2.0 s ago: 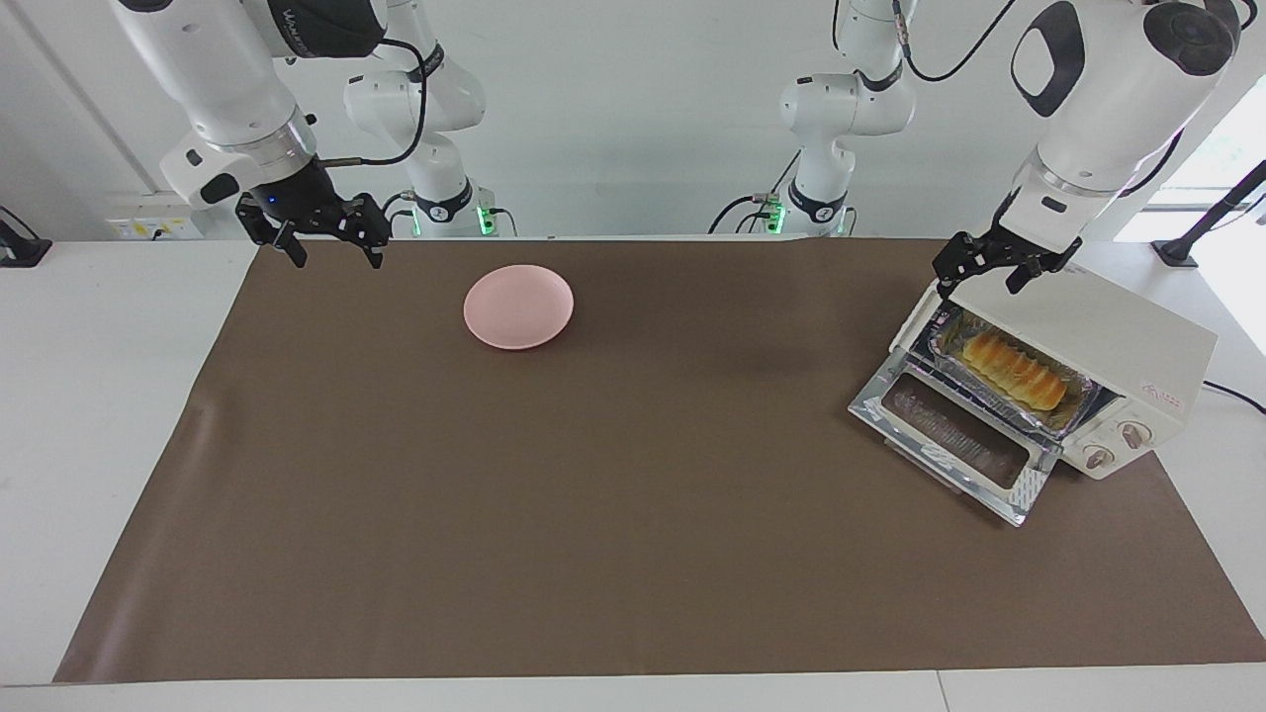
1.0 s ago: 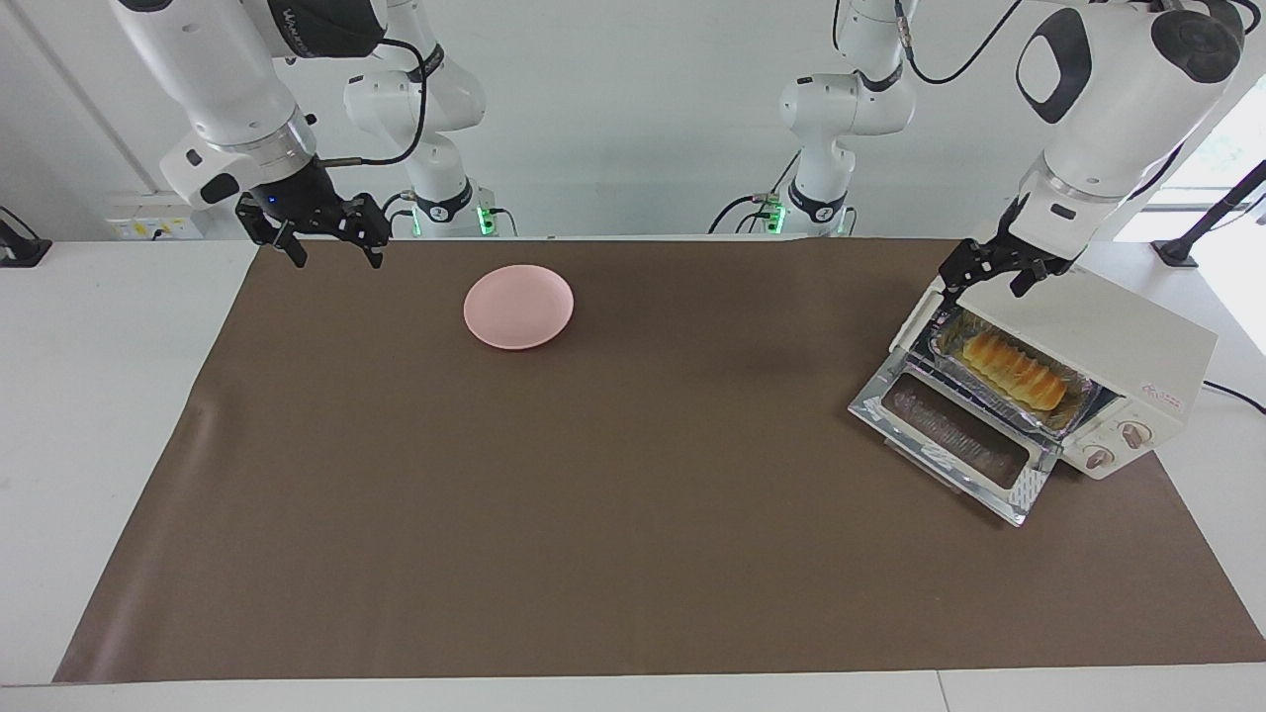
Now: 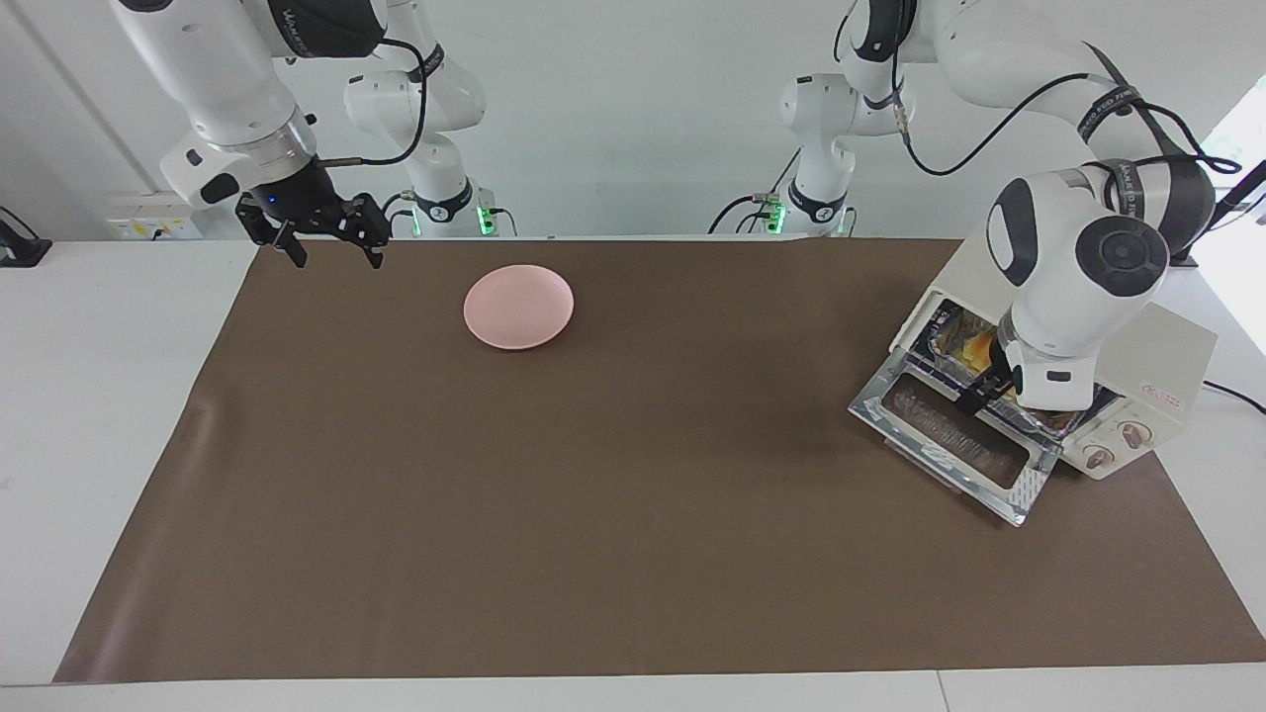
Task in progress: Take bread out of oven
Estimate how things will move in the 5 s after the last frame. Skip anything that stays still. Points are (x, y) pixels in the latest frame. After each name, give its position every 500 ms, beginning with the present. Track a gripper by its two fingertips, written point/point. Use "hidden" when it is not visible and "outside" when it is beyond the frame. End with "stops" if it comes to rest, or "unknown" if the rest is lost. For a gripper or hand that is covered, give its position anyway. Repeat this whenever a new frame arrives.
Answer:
golden ridged bread loaf: (1015, 370) (1015, 370) (1015, 370) (1014, 371) (1005, 392) (856, 405) (724, 376) (704, 385) (698, 401) stops
aluminium foil tray: (1009, 372) (1009, 372) (1009, 372) (1008, 373) (995, 390) (852, 393) (722, 366) (700, 379) (692, 394) stops
robot's left gripper: (973, 412)/(1017, 372) (967, 415)/(1007, 375) (965, 419)/(1001, 380) (967, 411)/(981, 397) (960, 417)/(961, 416) (804, 407)/(805, 407) (672, 367)/(673, 367) (655, 389)/(656, 389) (646, 394)/(670, 391) (711, 407)/(768, 392) (904, 323)/(963, 302)
robot's right gripper: (304, 261)/(374, 262) (304, 261)/(374, 262) (304, 261)/(374, 262) (304, 261)/(374, 262) (304, 261)/(374, 262) (304, 261)/(374, 262) (304, 261)/(374, 262) (304, 261)/(374, 262) (300, 261)/(370, 262) (323, 293)/(393, 291) (493, 372)/(555, 364)

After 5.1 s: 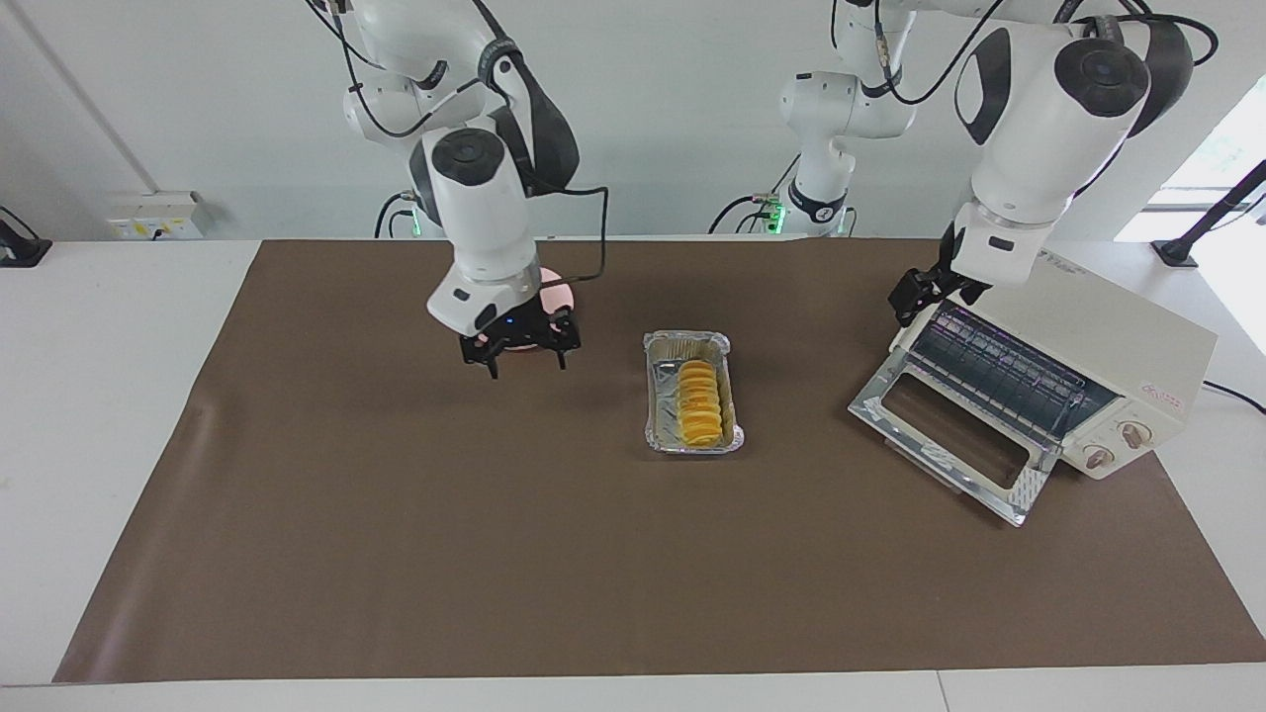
golden ridged bread loaf: (698, 401) (698, 401) (697, 401) (694, 408) (690, 419) (573, 432) (471, 421) (510, 421) stops
aluminium foil tray: (692, 394) (692, 394) (692, 394) (689, 400) (684, 409) (564, 421) (457, 411) (494, 411) stops
robot's left gripper: (913, 316)/(972, 296) (957, 297)/(1017, 280) (955, 277)/(1015, 262) (941, 253)/(1003, 240) (937, 256)/(999, 244) stops
robot's right gripper: (511, 378)/(572, 370) (608, 402)/(662, 400) (632, 391)/(681, 393) (644, 392)/(661, 393) (645, 401)/(645, 401) (484, 409)/(485, 409) (435, 406)/(436, 406) (464, 407)/(467, 407) (443, 410)/(479, 405) (468, 421)/(520, 415) (484, 427)/(524, 423)

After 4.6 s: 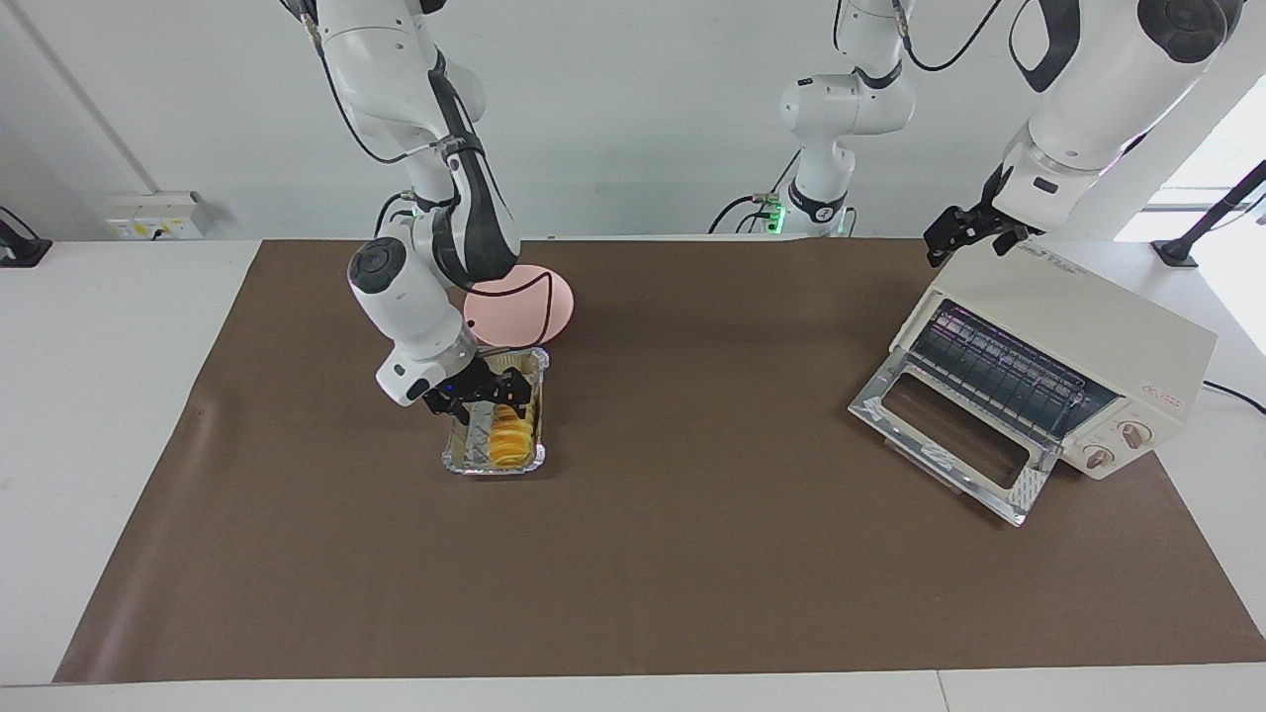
golden ridged bread loaf: (512, 421) (510, 420) (508, 409) (504, 336) (520, 296) (525, 300) stops
robot's right gripper: (470, 423)/(522, 418) (490, 427)/(521, 425) (499, 424)/(506, 423) (494, 343)/(499, 342) (519, 300)/(523, 300) (519, 314)/(523, 314) (502, 307)/(538, 304) (395, 298)/(458, 299) (302, 291)/(374, 290) (297, 282)/(368, 282) (283, 270)/(355, 272)

